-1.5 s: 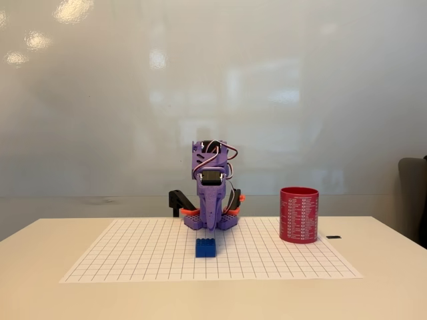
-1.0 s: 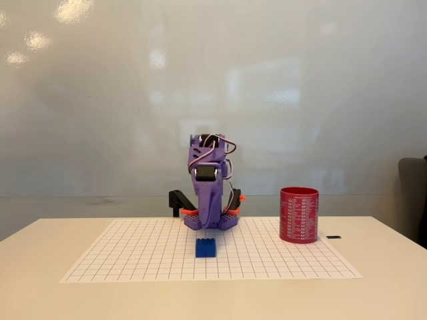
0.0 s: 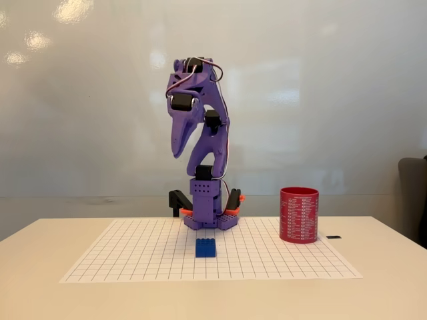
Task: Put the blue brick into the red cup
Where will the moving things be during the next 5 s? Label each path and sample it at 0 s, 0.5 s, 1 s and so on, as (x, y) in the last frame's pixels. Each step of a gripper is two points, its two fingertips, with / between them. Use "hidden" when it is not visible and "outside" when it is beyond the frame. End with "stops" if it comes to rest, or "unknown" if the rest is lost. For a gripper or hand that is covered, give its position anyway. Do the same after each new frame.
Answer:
purple robot gripper: (175, 156)/(176, 158) (188, 171)/(189, 172) (202, 187)/(202, 186) (203, 201)/(208, 200) (198, 215)/(209, 214) (192, 230)/(210, 228) (193, 242)/(209, 236) (198, 252)/(206, 239) (196, 256)/(200, 242) (205, 258)/(199, 240) (207, 255)/(200, 240)

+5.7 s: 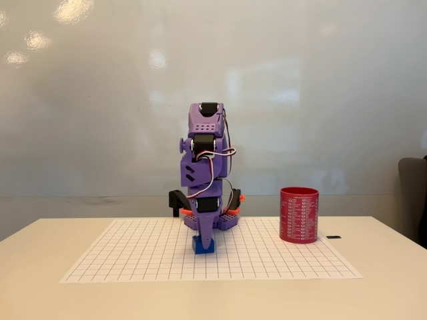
blue toy brick: (204, 245) (193, 226) (215, 175) (289, 152) (304, 161) (290, 175) (285, 176) hidden hidden hidden hidden
purple robot gripper: (206, 249)/(200, 241) (194, 227)/(193, 224) (215, 166)/(214, 172) (294, 142)/(281, 154) (310, 154)/(295, 164) (297, 171)/(282, 175) (293, 173)/(277, 176) (304, 171)/(283, 176) (319, 168)/(290, 178) (321, 169)/(295, 178) (315, 170)/(300, 176)

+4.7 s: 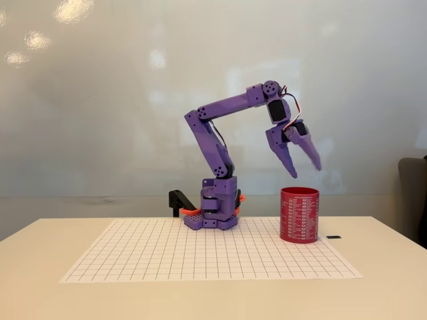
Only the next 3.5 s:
purple robot gripper: (320, 170)/(296, 178) (312, 170)/(302, 175) (284, 143)/(283, 147) (211, 93)/(211, 99) (204, 108)/(204, 114) (205, 184)/(206, 186) (207, 230)/(208, 229) (208, 231)/(209, 229)

